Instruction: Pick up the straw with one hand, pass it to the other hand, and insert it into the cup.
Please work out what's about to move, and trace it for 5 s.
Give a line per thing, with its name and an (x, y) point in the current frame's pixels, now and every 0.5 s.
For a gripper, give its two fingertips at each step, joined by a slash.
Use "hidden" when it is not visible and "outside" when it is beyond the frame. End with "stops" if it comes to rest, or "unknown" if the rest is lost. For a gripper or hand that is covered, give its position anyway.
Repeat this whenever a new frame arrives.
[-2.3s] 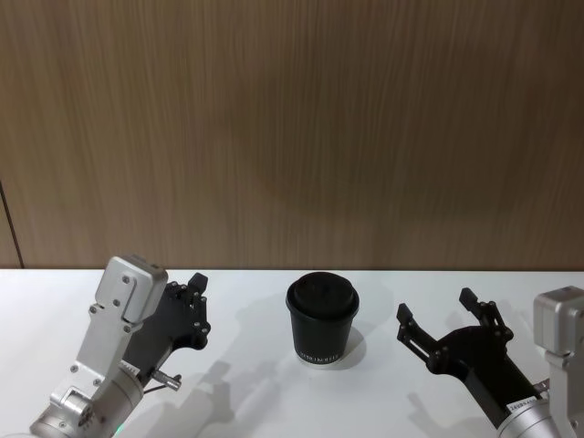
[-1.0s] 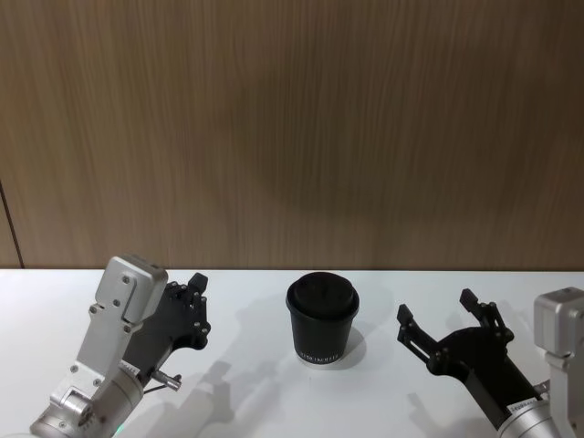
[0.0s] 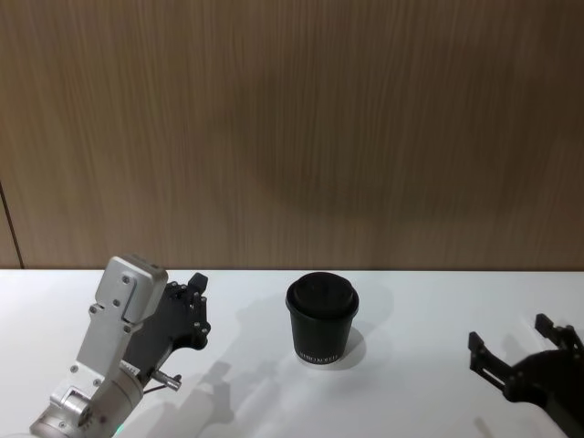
robot's right gripper: (475, 339)/(541, 321) (509, 355)/(573, 336) (545, 374)/outside (560, 374)/outside (566, 384)/outside (565, 394)/outside (561, 399)/outside (557, 402)/outside (557, 402)/outside (567, 400)/outside (579, 401)/(582, 400)

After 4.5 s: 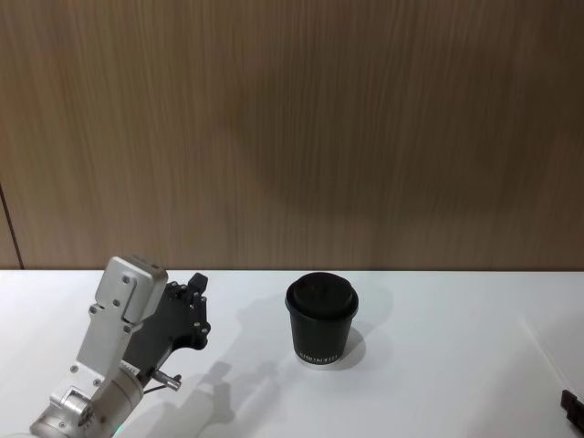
white straw: (551, 361) (548, 363) (546, 348) (535, 293) (514, 229) (481, 178) (436, 152) (378, 149) (331, 155) (313, 159) (307, 160)
robot's left gripper: (199, 277)/(201, 278) (199, 277)/(201, 278) (199, 277)/(201, 278) (199, 277)/(201, 278) (199, 277)/(201, 278) (199, 277)/(201, 278) (199, 277)/(201, 278) (199, 277)/(201, 278) (202, 275)/(204, 276) (234, 255)/(236, 257) (264, 225)/(266, 226)
robot's right gripper: (567, 400)/outside (579, 401)/(582, 400) (575, 386)/(577, 385) (566, 336)/(568, 336) (543, 274)/(546, 273) (512, 222)/(514, 221) (473, 199)/(475, 198) (424, 203)/(425, 201) (381, 217)/(381, 216) (368, 222)/(368, 220) (364, 224)/(365, 222)

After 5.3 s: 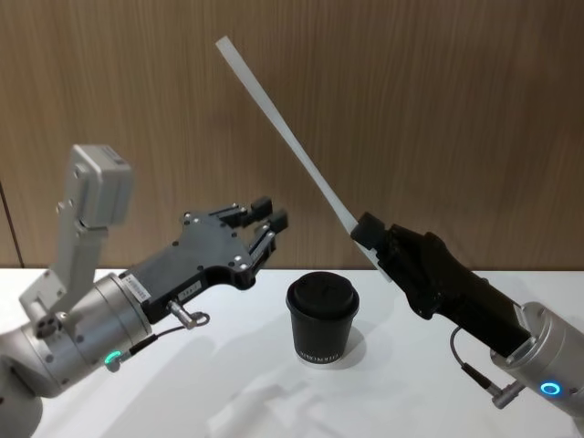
robot's left gripper: (271, 201)/(282, 211) (263, 180)/(298, 209) (248, 180)/(297, 221) (246, 175)/(285, 211) (248, 154)/(279, 184) (265, 142)/(293, 172) (293, 141)/(321, 173) (311, 138)/(341, 170) (324, 144)/(340, 161) (326, 151)/(332, 157) (326, 154)/(329, 157)

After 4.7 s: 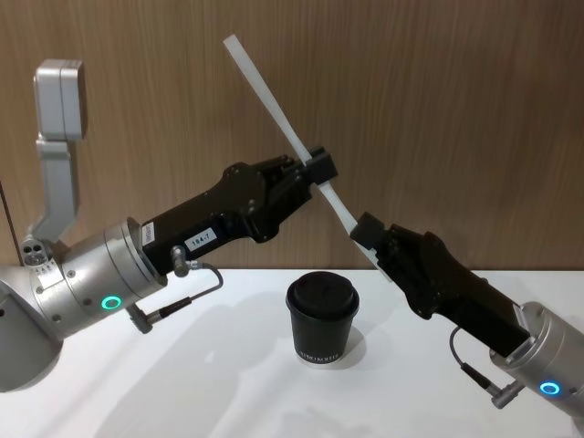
white straw: (308, 160) (307, 160) (305, 160) (304, 159) (304, 162) (314, 166) (330, 172) (328, 175) (310, 178) (311, 187) (312, 194)
robot's left gripper: (327, 152)/(331, 157) (326, 155)/(328, 156) (325, 154)/(326, 155) (325, 154)/(326, 155) (325, 158)/(326, 159) (327, 168)/(329, 169) (346, 174)/(348, 176) (335, 175)/(337, 177) (316, 178)/(318, 180) (316, 187)/(318, 188) (314, 194)/(317, 196)
robot's right gripper: (363, 224)/(363, 222) (363, 224)/(363, 222) (362, 224)/(363, 221) (355, 230)/(359, 210) (354, 241)/(362, 202) stops

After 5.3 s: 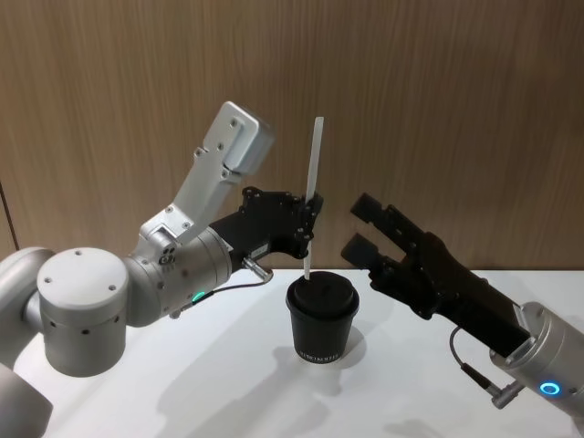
white straw: (312, 198) (315, 204) (314, 207) (311, 208) (310, 207) (312, 209) (313, 217) (317, 255) (305, 265) stops
robot's left gripper: (316, 197)/(318, 199) (320, 202)/(322, 204) (318, 207)/(320, 208) (313, 206)/(315, 207) (313, 205)/(315, 206) (315, 206)/(317, 208) (315, 208)/(319, 211) (308, 201)/(332, 218) (297, 193)/(343, 227) (289, 196)/(338, 232) (279, 189)/(330, 226)
robot's right gripper: (354, 243)/(363, 201) (354, 243)/(363, 201) (354, 243)/(363, 202) (354, 243)/(363, 202) (354, 243)/(363, 202) (354, 243)/(363, 202) (354, 243)/(363, 201) (354, 243)/(363, 202) (354, 242)/(363, 201) (343, 212)/(362, 178) (337, 181)/(369, 156)

